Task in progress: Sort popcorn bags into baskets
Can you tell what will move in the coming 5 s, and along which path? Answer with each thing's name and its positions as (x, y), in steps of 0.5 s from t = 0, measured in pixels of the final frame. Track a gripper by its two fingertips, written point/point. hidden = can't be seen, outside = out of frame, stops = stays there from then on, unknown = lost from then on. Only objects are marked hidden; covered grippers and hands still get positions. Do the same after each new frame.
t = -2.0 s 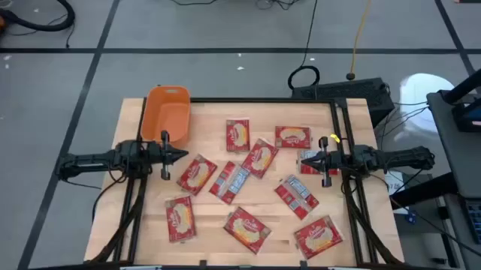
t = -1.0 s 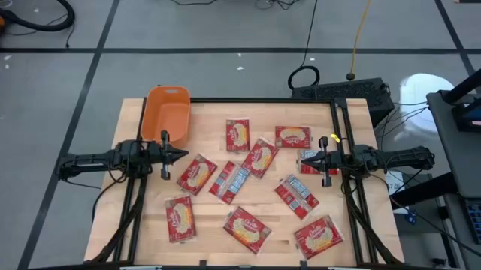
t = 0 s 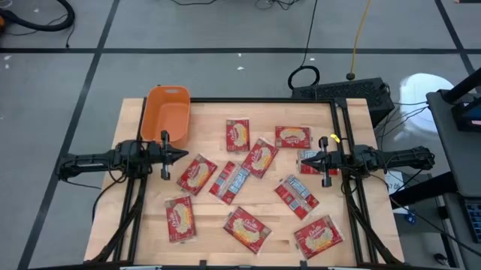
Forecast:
robot's left gripper: (189, 153)/(189, 153) (189, 153)/(189, 153) (189, 153)/(189, 153) (189, 153)/(189, 153) (189, 153)/(189, 153) (189, 153)/(189, 153) (189, 153)/(189, 153) (189, 153)/(189, 153) (188, 152)/(188, 153) (183, 148)/(183, 148) (178, 135)/(178, 135)

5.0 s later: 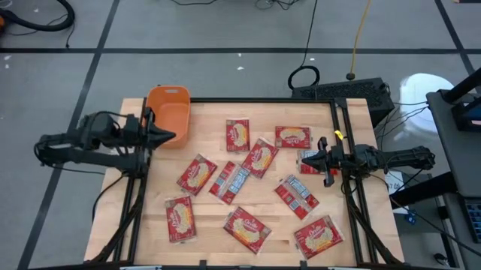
red popcorn bag: (197, 175) (197, 175) (197, 175) (197, 175) (197, 175) (197, 175) (199, 176) (203, 174) (212, 160) (215, 160) (219, 160)
robot's left gripper: (178, 135)/(178, 135) (188, 149)/(188, 149) (203, 160)/(203, 160) (202, 161)/(202, 162) (191, 175)/(192, 178) (181, 179)/(184, 188) (176, 177)/(179, 187) (183, 179)/(184, 182) (196, 164)/(196, 164) (210, 148)/(210, 148) (220, 149)/(220, 149)
robot's right gripper: (301, 162)/(301, 162) (299, 160)/(299, 160) (303, 151)/(303, 151) (296, 141)/(296, 141) (275, 158)/(275, 158) (270, 162)/(270, 162) (270, 163)/(270, 163) (270, 167)/(270, 167) (257, 168)/(257, 168) (239, 174)/(239, 173) (233, 172)/(238, 163)

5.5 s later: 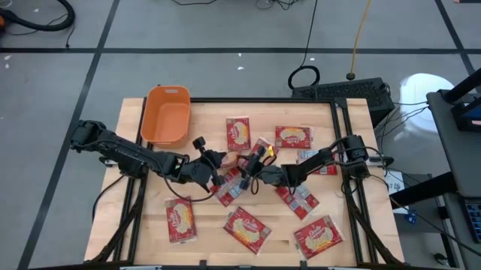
red popcorn bag: (222, 160) (226, 157) (224, 155) (225, 156) (229, 151) (226, 157) (225, 161) (223, 164) (224, 164) (225, 166) (230, 168)
robot's left gripper: (226, 152)/(226, 152) (227, 151)/(228, 152) (213, 149)/(217, 156) (204, 157)/(208, 164) (205, 157)/(210, 165) (211, 157)/(217, 171) (216, 156)/(220, 167) (222, 162)/(224, 170) (223, 163)/(224, 168) (222, 165)/(223, 167) (223, 167)/(223, 169)
robot's right gripper: (232, 163)/(236, 156) (232, 160)/(232, 159) (232, 160)/(232, 160) (233, 157)/(233, 157) (237, 154)/(237, 154) (234, 159)/(234, 159) (233, 163)/(233, 163) (233, 163)/(233, 163) (233, 162)/(233, 162) (235, 166)/(235, 164) (234, 173)/(235, 163)

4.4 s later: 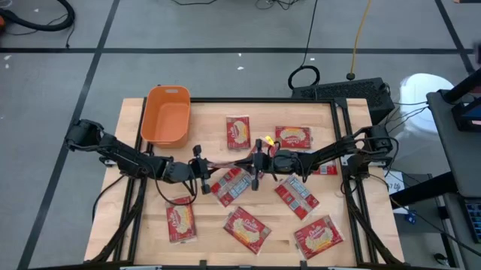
red popcorn bag: (224, 165) (230, 168) (231, 170) (230, 170) (229, 169) (226, 166) (213, 146) (194, 116) (178, 107) (169, 108) (168, 110)
robot's left gripper: (223, 164)/(223, 166) (223, 167)/(223, 169) (224, 171)/(225, 172) (223, 165)/(225, 174) (224, 166)/(226, 176) (225, 169)/(225, 170) (210, 151)/(211, 152) (185, 113)/(186, 114) (171, 102)/(172, 103) (171, 106)/(171, 108) (172, 107)/(172, 108)
robot's right gripper: (234, 164)/(234, 163) (235, 171)/(236, 161) (232, 173)/(232, 170) (232, 171)/(232, 170) (231, 169)/(231, 168) (230, 167)/(231, 164) (232, 161)/(235, 149) (233, 173)/(235, 161) (234, 179)/(235, 167) stops

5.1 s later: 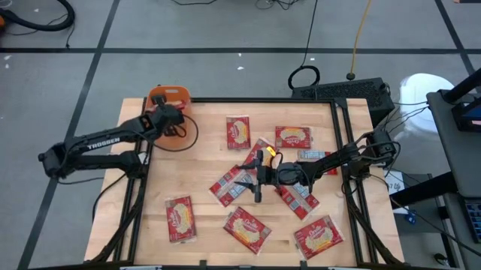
red popcorn bag: (168, 110) (170, 113) (171, 113) (171, 115) (173, 120) stops
robot's left gripper: (171, 105)/(171, 106) (173, 107)/(173, 109) (171, 105)/(172, 110) (165, 100)/(167, 109) (170, 103)/(173, 113) (176, 101)/(182, 105) (187, 105)/(195, 109) (185, 107)/(193, 110) (184, 107)/(192, 109) (187, 107)/(188, 107) (178, 103)/(180, 104)
robot's right gripper: (234, 180)/(235, 168) (234, 180)/(235, 168) (234, 181)/(236, 168) (235, 181)/(236, 168) (235, 181)/(236, 168) (235, 180)/(236, 168) (236, 179)/(238, 167) (235, 166)/(239, 155) stops

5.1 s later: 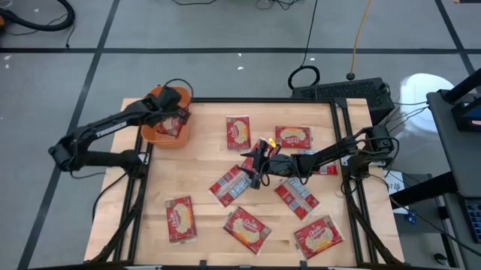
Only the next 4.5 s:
robot's left gripper: (172, 105)/(175, 107) (167, 115)/(176, 120) (172, 122)/(180, 126) (177, 122)/(177, 122) (174, 112)/(174, 112) (167, 112)/(171, 114) (166, 116)/(175, 119) (174, 116)/(181, 118) (182, 114)/(186, 116) (174, 120)/(179, 122)

